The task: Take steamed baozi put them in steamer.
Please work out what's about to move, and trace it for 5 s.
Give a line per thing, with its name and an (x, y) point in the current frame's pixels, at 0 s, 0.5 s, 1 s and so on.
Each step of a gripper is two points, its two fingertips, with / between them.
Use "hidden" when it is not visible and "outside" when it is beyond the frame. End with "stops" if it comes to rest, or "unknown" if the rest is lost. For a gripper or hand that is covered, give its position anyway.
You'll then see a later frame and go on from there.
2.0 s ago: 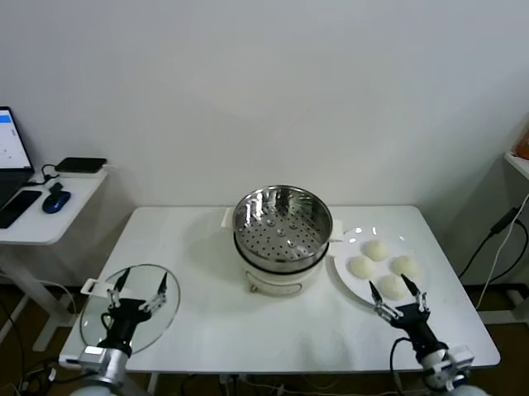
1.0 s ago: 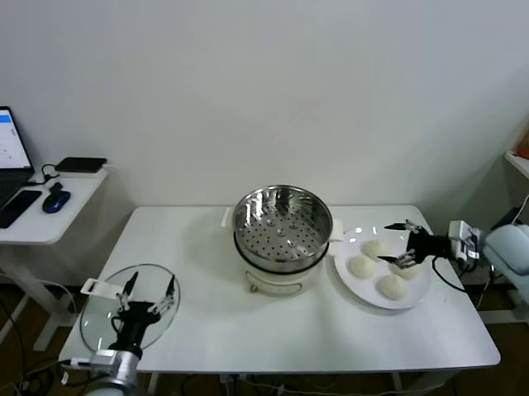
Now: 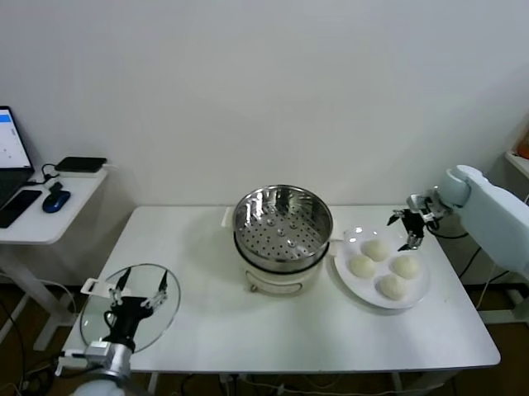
white baozi: (376, 250) (376, 250) (376, 250) (376, 250) (376, 250) (377, 249) (378, 233) (356, 204) (322, 195) (291, 201) (282, 207)
robot's right gripper: (387, 227)/(397, 253) (380, 234)/(388, 259) (377, 235)/(384, 260) (376, 238)/(382, 262) (375, 240)/(379, 259) (377, 238)/(382, 257) (371, 219)/(379, 239) (345, 190)/(357, 210) (308, 186)/(325, 202) (277, 198)/(297, 208) (273, 204)/(294, 211)

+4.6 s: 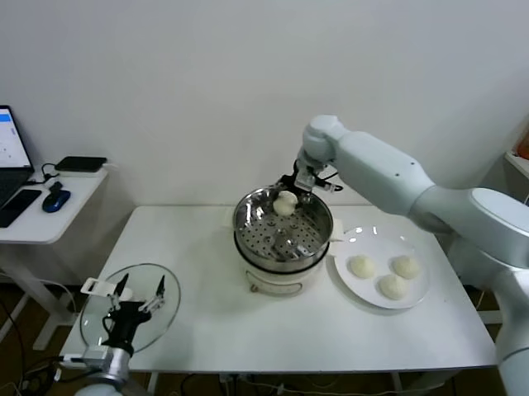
robot's right gripper: (274, 199)/(295, 209) (274, 205)/(295, 212) (274, 207)/(297, 214) (274, 205)/(300, 213) (288, 194)/(316, 204) (351, 195)/(368, 221) (379, 227)/(385, 254) (374, 246)/(377, 271) (366, 253)/(368, 277) stops

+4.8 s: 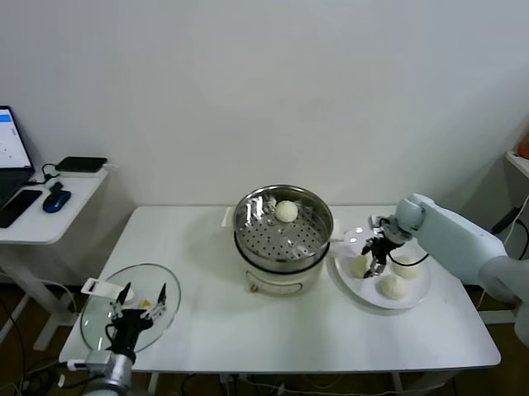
white baozi: (362, 266) (363, 264) (356, 236) (342, 214) (302, 215) (262, 217) (256, 224) (256, 227) stops
robot's left gripper: (129, 280)/(163, 281) (128, 280)/(163, 281) (128, 279)/(163, 279) (130, 276)/(165, 277) (126, 271)/(162, 272) (123, 268)/(160, 269) (122, 267)/(159, 267) (121, 268)/(158, 268) (122, 270)/(159, 270) (126, 271)/(163, 272) (129, 274)/(165, 275)
robot's right gripper: (363, 255)/(365, 276) (364, 253)/(366, 273) (364, 234)/(366, 255) (344, 196)/(347, 218) (292, 192)/(294, 213) (260, 206)/(263, 226) (257, 212)/(259, 233) (256, 213)/(259, 236) (265, 204)/(269, 228) (329, 205)/(337, 231) (389, 238)/(401, 266)

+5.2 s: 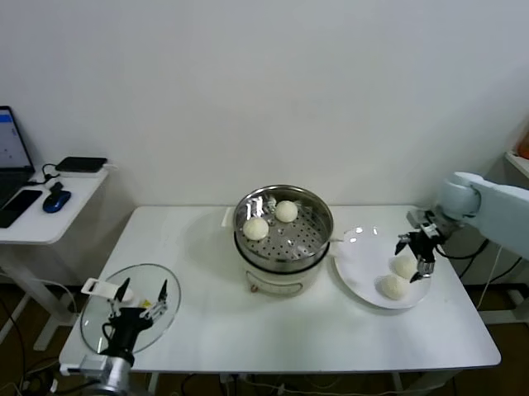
white baozi: (393, 286) (393, 286) (393, 286) (393, 286) (393, 285) (394, 281) (384, 249) (348, 219) (310, 221) (283, 236) (279, 246)
robot's left gripper: (128, 275)/(164, 277) (127, 279)/(163, 281) (128, 280)/(164, 282) (127, 280)/(163, 281) (125, 281)/(161, 281) (125, 280)/(161, 281) (126, 279)/(162, 280) (126, 278)/(162, 280) (122, 280)/(159, 281) (121, 283)/(158, 284) (122, 285)/(159, 286)
robot's right gripper: (398, 253)/(411, 281) (399, 268)/(412, 296) (391, 271)/(403, 297) (388, 272)/(400, 299) (389, 274)/(399, 297) (390, 271)/(400, 293) (378, 240)/(391, 262) (343, 206)/(361, 228) (298, 212)/(322, 226) (271, 233)/(297, 240) (266, 246)/(292, 250)

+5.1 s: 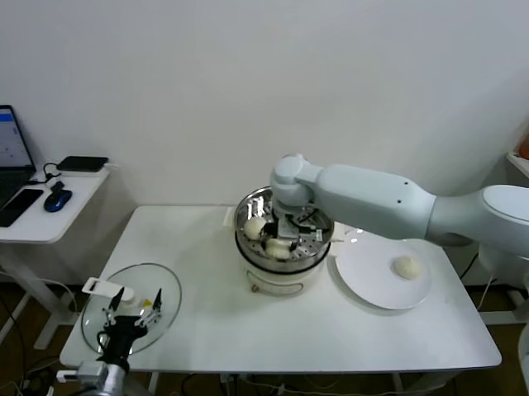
robot's left gripper: (122, 285)/(159, 286) (124, 286)/(160, 287) (124, 286)/(160, 287) (124, 285)/(160, 286) (129, 278)/(165, 280) (136, 275)/(172, 279) (136, 277)/(171, 281) (136, 278)/(171, 282) stops
robot's right gripper: (266, 247)/(292, 251) (267, 252)/(293, 255) (265, 248)/(296, 251) (278, 227)/(310, 232) (343, 201)/(365, 226) (412, 222)/(424, 250) (432, 245)/(441, 272) (416, 250)/(423, 276) (407, 254)/(414, 279) (406, 256)/(411, 277) (406, 253)/(410, 273)

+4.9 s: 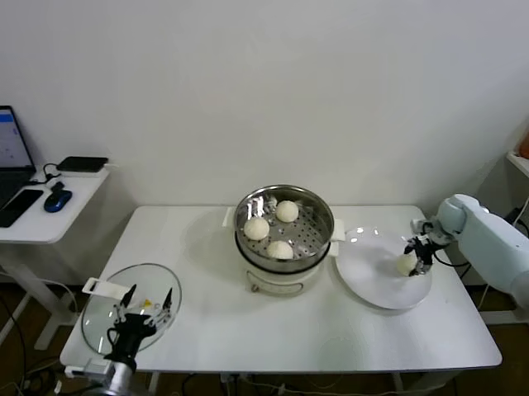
white baozi: (407, 264) (398, 231) (364, 197) (319, 202) (308, 219) (308, 228) (308, 231) stops
robot's left gripper: (135, 282)/(170, 286) (135, 281)/(170, 284) (146, 274)/(181, 279) (152, 268)/(188, 274) (150, 268)/(185, 274) (151, 270)/(186, 276) (152, 271)/(187, 276) (152, 271)/(187, 277) (152, 271)/(187, 277) (151, 271)/(187, 277) (158, 271)/(194, 278)
robot's right gripper: (406, 255)/(410, 275) (400, 226)/(403, 246) (369, 188)/(371, 209) (325, 190)/(327, 211) (307, 208)/(309, 228) (309, 217)/(312, 237) (309, 218)/(312, 241) (307, 213)/(309, 237) (308, 194)/(308, 219) (323, 192)/(317, 220) (344, 194)/(327, 219)

